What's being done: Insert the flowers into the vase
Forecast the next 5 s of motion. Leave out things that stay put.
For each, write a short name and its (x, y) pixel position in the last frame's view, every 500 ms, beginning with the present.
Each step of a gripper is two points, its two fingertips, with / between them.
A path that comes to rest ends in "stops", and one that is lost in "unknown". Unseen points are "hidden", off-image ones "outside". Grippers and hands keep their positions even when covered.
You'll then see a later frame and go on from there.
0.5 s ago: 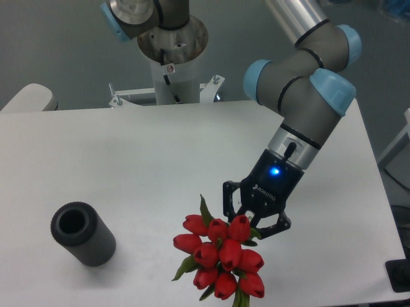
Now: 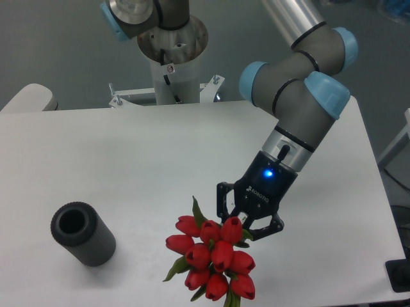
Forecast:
red tulip bouquet: (213, 257) (187, 261) (161, 264) (111, 252) (78, 224) (51, 192) (25, 161) (19, 161) (27, 183) (49, 207) (60, 214)
gripper: (225, 250)/(217, 244) (219, 253)/(209, 246) (189, 258)/(180, 251) (133, 256)/(126, 247) (90, 231)/(84, 221) (50, 197)/(47, 187) (31, 188)/(28, 178) (24, 186)/(22, 176) (39, 205)/(37, 196) (63, 221)/(60, 211) (79, 230)/(75, 215)

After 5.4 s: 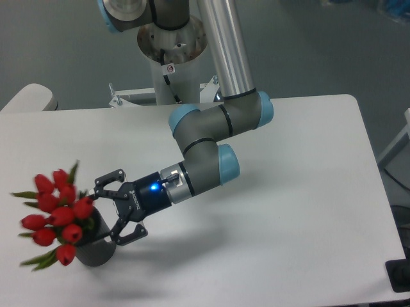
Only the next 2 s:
red tulip bouquet: (58, 219) (48, 216) (42, 214) stops
gripper: (95, 241)/(81, 201) (102, 239)/(88, 200) (145, 226)/(125, 190) (239, 206)/(204, 179) (317, 204)/(273, 186)

